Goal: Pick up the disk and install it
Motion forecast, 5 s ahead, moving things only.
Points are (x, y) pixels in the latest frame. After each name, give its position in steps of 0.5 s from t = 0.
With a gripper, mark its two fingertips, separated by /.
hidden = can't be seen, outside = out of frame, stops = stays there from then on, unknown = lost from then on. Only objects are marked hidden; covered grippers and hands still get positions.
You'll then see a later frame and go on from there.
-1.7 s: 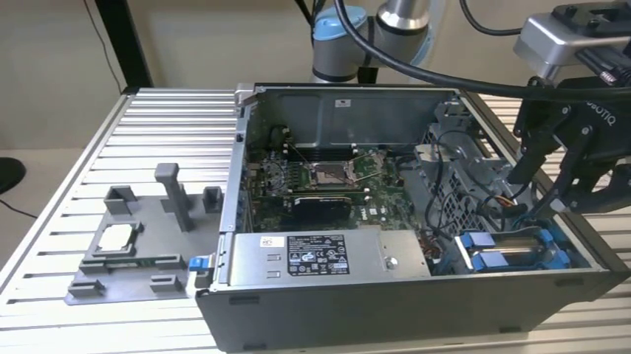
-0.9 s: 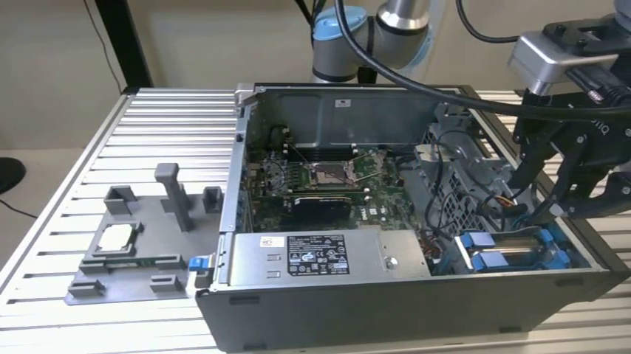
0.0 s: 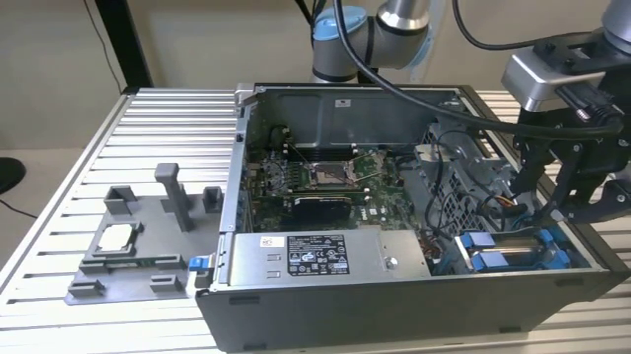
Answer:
gripper: (519, 166)/(565, 231) (515, 169)/(560, 233) (510, 170)/(554, 232) (508, 169)/(550, 230) (508, 171)/(550, 232) (508, 171)/(550, 232) (511, 171)/(553, 231) (507, 175)/(549, 234) stops

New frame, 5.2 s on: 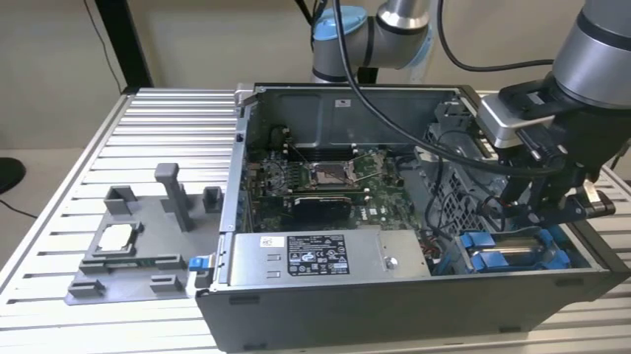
gripper: (506, 175)/(547, 233) (505, 174)/(545, 232) (520, 207)/(520, 207) (520, 207)/(520, 207) (520, 207)/(520, 207) (520, 207)/(520, 207) (517, 209)/(517, 209) (528, 211)/(528, 211) (532, 214)/(532, 214) (530, 216)/(530, 216) (527, 218)/(527, 218)

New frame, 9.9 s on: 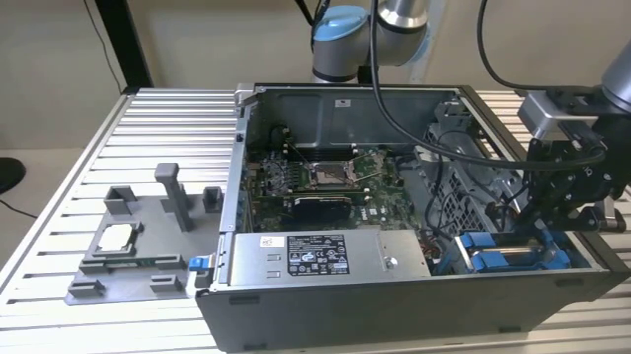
gripper: (530, 224)/(530, 224) (530, 224)/(530, 224) (530, 225)/(530, 225) (529, 225)/(529, 225) (529, 225)/(529, 225) (527, 226)/(527, 226) (525, 228)/(525, 228) (525, 229)/(525, 229) (515, 196)/(548, 253) (521, 187)/(557, 245) (528, 178)/(566, 236)

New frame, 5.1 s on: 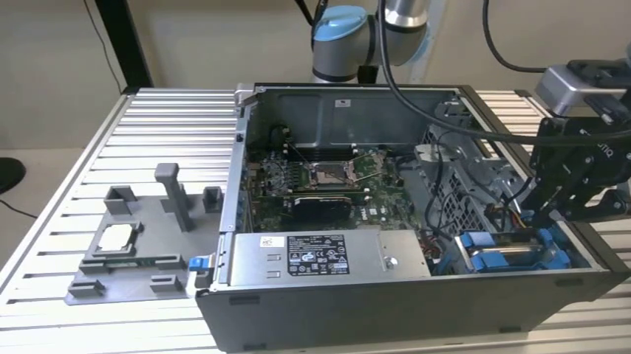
gripper: (528, 178)/(566, 236) (528, 178)/(566, 236) (528, 178)/(566, 236) (528, 178)/(566, 236) (536, 177)/(575, 235) (545, 176)/(585, 233) (542, 171)/(579, 229) (543, 169)/(578, 227) (542, 172)/(576, 230) stops

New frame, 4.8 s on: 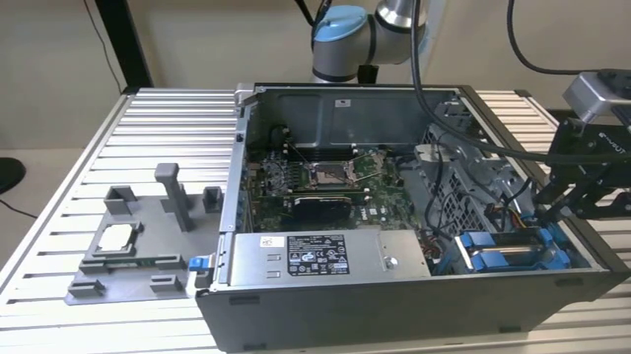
gripper: (541, 173)/(573, 230) (540, 174)/(572, 232) (548, 207)/(548, 207) (548, 207)/(548, 207) (547, 207)/(547, 207) (541, 207)/(541, 207) (542, 201)/(542, 201) (543, 200)/(543, 200) (537, 203)/(537, 203) (534, 206)/(534, 206) (535, 210)/(535, 210)

